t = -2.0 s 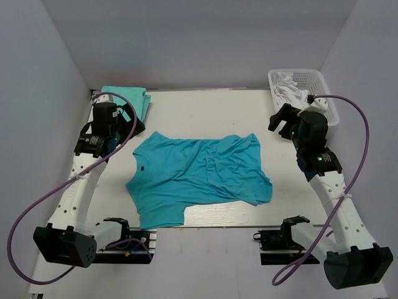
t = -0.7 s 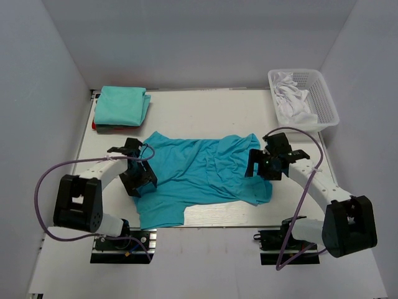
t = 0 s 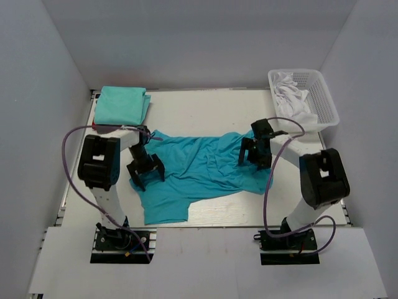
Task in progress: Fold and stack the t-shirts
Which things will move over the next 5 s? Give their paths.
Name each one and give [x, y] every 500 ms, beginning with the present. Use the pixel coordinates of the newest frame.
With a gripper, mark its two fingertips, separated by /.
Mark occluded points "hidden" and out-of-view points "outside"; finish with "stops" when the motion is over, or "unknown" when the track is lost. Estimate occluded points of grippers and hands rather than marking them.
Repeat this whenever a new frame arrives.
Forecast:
teal blue t-shirt: [197, 169] [200, 147] [200, 147] [200, 146] [200, 146] [200, 147] [200, 147] [199, 146] [196, 144] [196, 141] [198, 140]
robot's left gripper: [145, 189]/[163, 180] [148, 150]/[165, 143] [135, 178]/[153, 167] [140, 178]/[153, 169] [150, 171]/[150, 171] [146, 166]/[146, 166] [144, 165]/[144, 165] [146, 170]/[146, 170] [148, 169]/[148, 169] [148, 170]/[148, 170] [149, 163]/[149, 163]
robot's right gripper: [240, 164]/[258, 168] [245, 140]/[262, 144] [249, 170]/[268, 173] [242, 174]/[259, 177] [242, 178]/[248, 179] [250, 163]/[250, 163] [268, 155]/[268, 155] [256, 127]/[256, 127] [259, 132]/[259, 132] [255, 112]/[255, 112] [243, 101]/[243, 101]

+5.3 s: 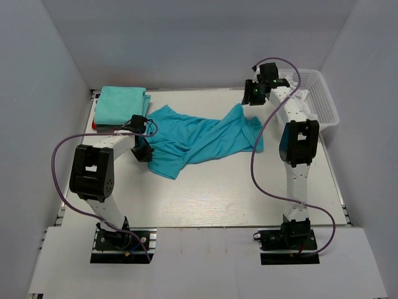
teal blue t-shirt: [199, 140] [199, 140] [199, 140] [199, 140] [199, 140] [200, 134] [196, 121] [187, 119] [180, 131] [185, 165] [191, 181]
robot's left gripper: [149, 160]/[149, 160] [149, 160]/[149, 160] [149, 160]/[149, 160] [149, 160]/[149, 160] [149, 160]/[149, 160] [145, 147]/[145, 147] [122, 106]/[122, 106] [80, 82]/[80, 82] [38, 80]/[38, 80] [36, 112]/[36, 112] [98, 115]/[98, 115]
robot's right gripper: [242, 104]/[250, 104] [240, 114]/[256, 112] [233, 125]/[249, 120] [240, 124]/[251, 121] [247, 123]/[247, 123] [252, 112]/[252, 112] [269, 100]/[269, 100] [300, 80]/[300, 80] [339, 85]/[339, 85] [357, 123]/[357, 123] [311, 127]/[311, 127]

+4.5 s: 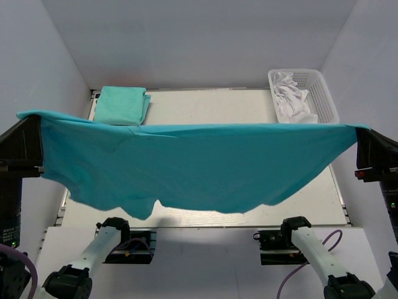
teal blue t-shirt: [185, 164] [190, 181] [196, 174] [198, 169] [198, 166] [198, 164] stops
robot's left gripper: [33, 108]/[33, 108] [90, 115]/[90, 115] [135, 122]/[135, 122] [142, 112]/[142, 112] [151, 105]/[151, 105] [150, 102]/[166, 95] [152, 102]/[169, 95] [155, 161]/[172, 153] [153, 178]/[169, 169] [151, 181]/[167, 171] [149, 181]/[165, 170]
robot's right gripper: [361, 121]/[361, 121] [318, 128]/[318, 128] [285, 130]/[285, 130] [275, 121]/[275, 121] [271, 112]/[271, 112] [259, 98]/[274, 99] [253, 108]/[271, 109] [263, 180]/[283, 188] [263, 193]/[281, 204] [266, 193]/[283, 205] [280, 194]/[296, 206]

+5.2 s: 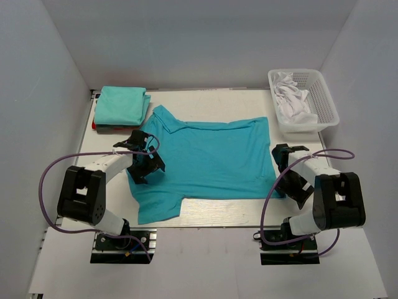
teal blue t-shirt: [199, 163] [199, 163] [199, 163] [199, 162] [203, 151] stops
robot's left gripper: [146, 182]/[163, 171] [147, 174]/[164, 165] [153, 144]/[170, 136] [157, 131]/[173, 124] [159, 121]/[174, 115] [155, 119]/[172, 113] [137, 189]/[155, 177] [138, 212]/[154, 199] [152, 203]/[152, 203] stops
robot's right gripper: [285, 198]/[302, 208] [275, 176]/[295, 187] [253, 141]/[271, 146] [243, 130]/[260, 133] [245, 115]/[262, 119] [242, 102]/[260, 104] [246, 137]/[263, 141] [246, 141]/[263, 147] [257, 149]/[275, 158] [266, 176]/[284, 186] [266, 178]/[283, 190]

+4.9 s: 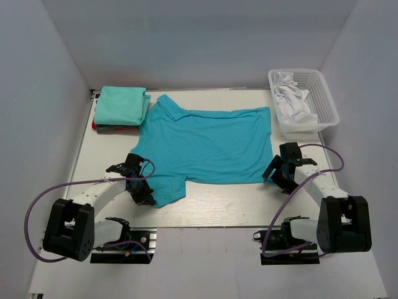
teal blue t-shirt: [202, 149] [202, 149] [202, 152] [202, 152] [203, 146] [203, 139] [203, 137] [203, 136] [203, 136] [203, 137] [198, 162]
robot's left gripper: [154, 203]/[154, 203] [154, 204]/[154, 204] [153, 208]/[153, 208] [157, 202]/[157, 202] [168, 150]/[168, 150] [158, 128]/[158, 128] [157, 117]/[157, 117] [151, 114]/[165, 109] [149, 128]/[167, 121] [151, 156]/[167, 147] [143, 192]/[159, 180]
robot's right gripper: [266, 180]/[283, 191] [270, 179]/[284, 188] [274, 182]/[274, 182] [270, 190]/[270, 190] [272, 158]/[272, 158] [277, 147]/[277, 147] [277, 140]/[277, 140] [267, 132]/[282, 138] [253, 133]/[271, 139] [245, 151]/[261, 157] [248, 170]/[264, 178]

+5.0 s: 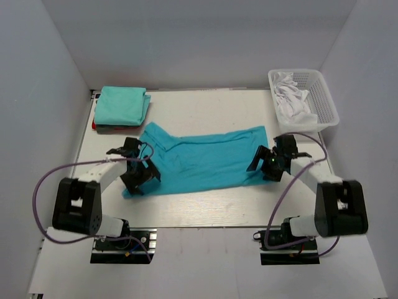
teal blue t-shirt: [198, 162] [200, 172] [200, 173] [200, 173] [200, 173] [198, 169] [198, 168] [198, 169] [198, 169] [199, 169] [200, 172]
robot's left gripper: [143, 192]/[159, 181] [137, 160]/[154, 147] [137, 142]/[152, 136] [142, 137]/[151, 134] [147, 137]/[147, 137] [147, 124]/[147, 124] [147, 123]/[147, 123] [148, 127]/[148, 127] [149, 132]/[149, 132] [149, 130]/[149, 130] [148, 139]/[148, 139]
robot's right gripper: [248, 170]/[264, 178] [254, 162]/[271, 169] [252, 146]/[268, 154] [254, 146]/[271, 153] [256, 147]/[274, 154] [260, 144]/[278, 151] [258, 138]/[275, 145] [255, 135]/[272, 142] [258, 134]/[274, 141] [266, 136]/[267, 136] [270, 136]/[270, 136]

